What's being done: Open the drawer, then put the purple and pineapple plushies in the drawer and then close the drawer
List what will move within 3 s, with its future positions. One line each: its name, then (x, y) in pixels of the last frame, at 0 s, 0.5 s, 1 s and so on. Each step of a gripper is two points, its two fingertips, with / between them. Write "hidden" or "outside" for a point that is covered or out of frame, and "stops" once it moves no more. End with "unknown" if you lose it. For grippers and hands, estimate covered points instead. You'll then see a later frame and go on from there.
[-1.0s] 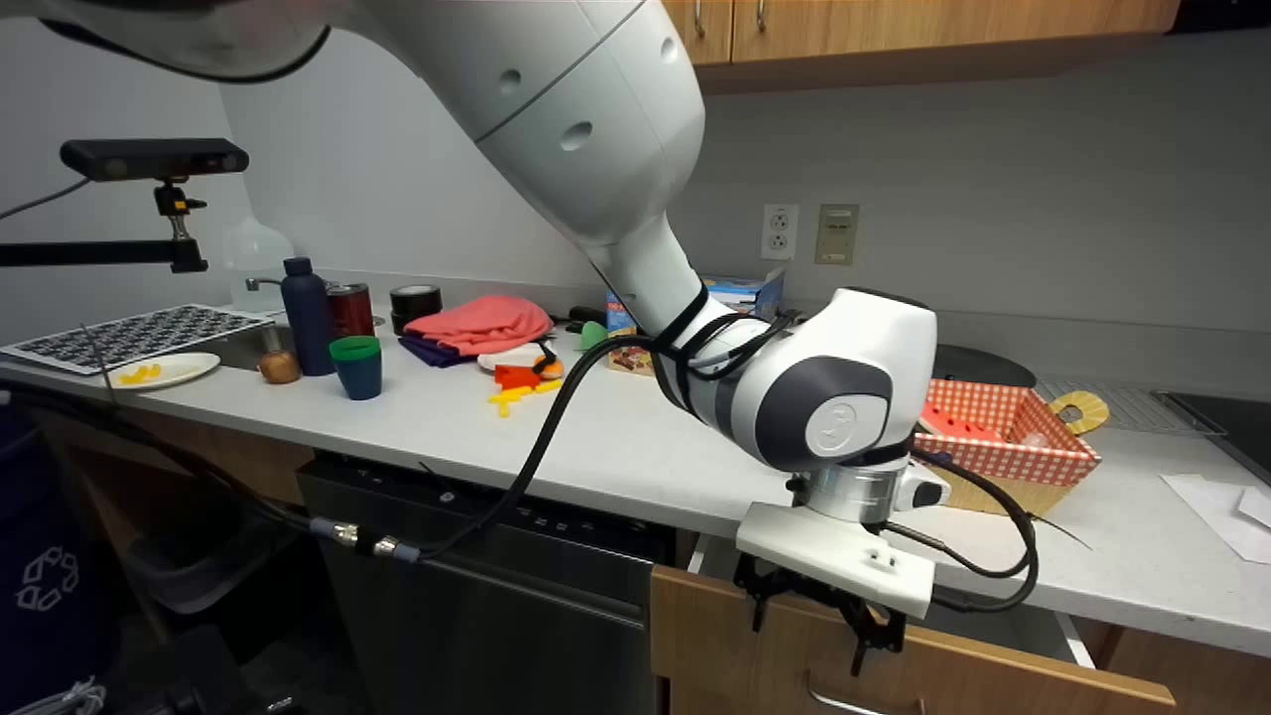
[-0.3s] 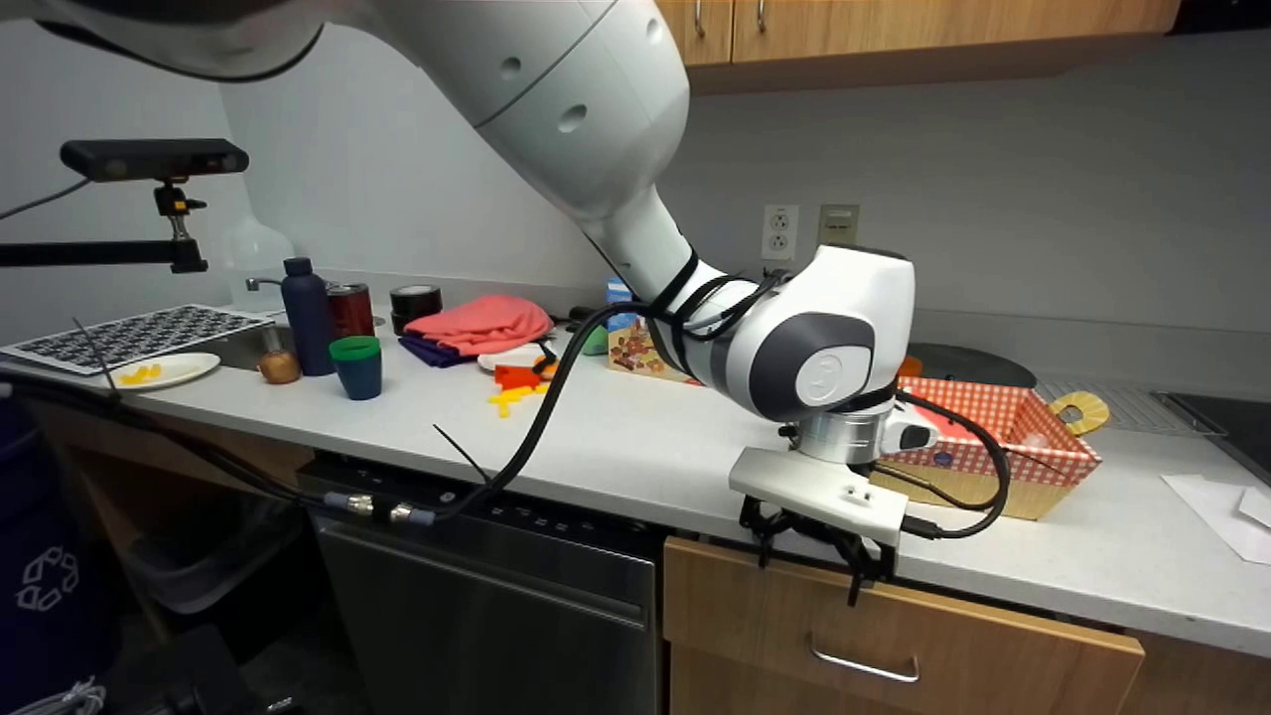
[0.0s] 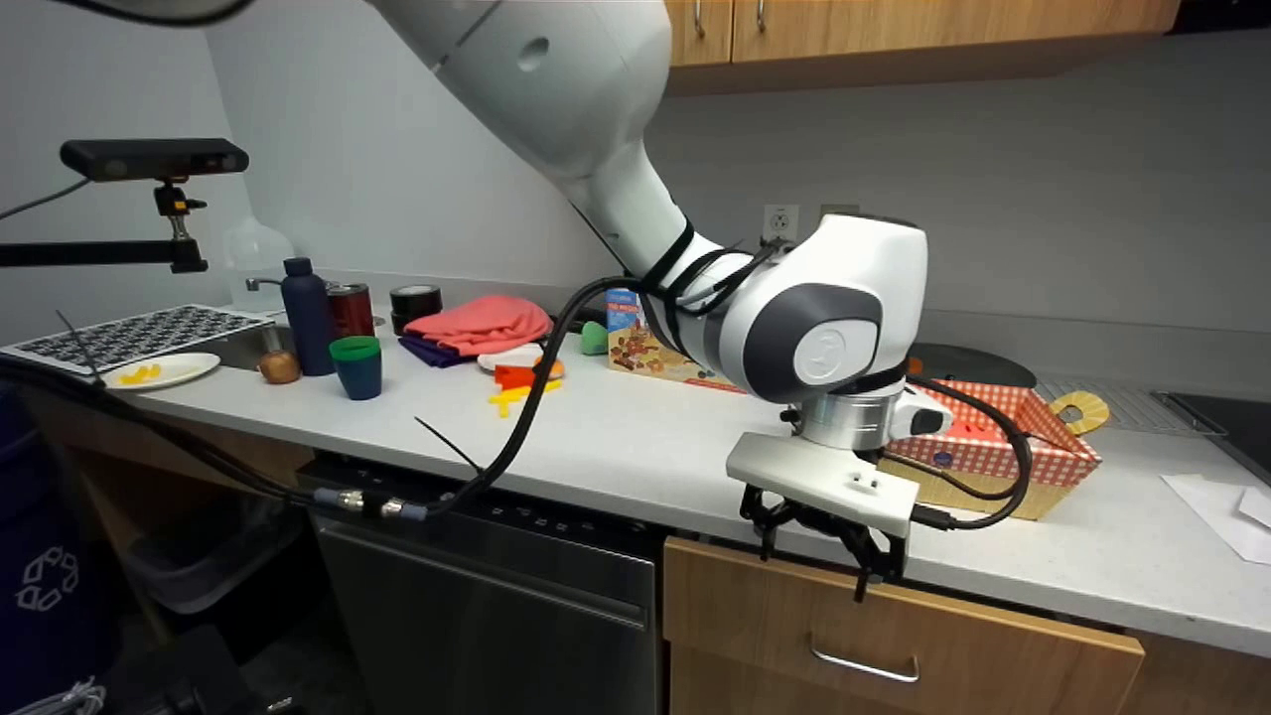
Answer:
gripper: (857, 595)/(771, 559) (838, 527)/(739, 498) (770, 504)/(668, 474) stops

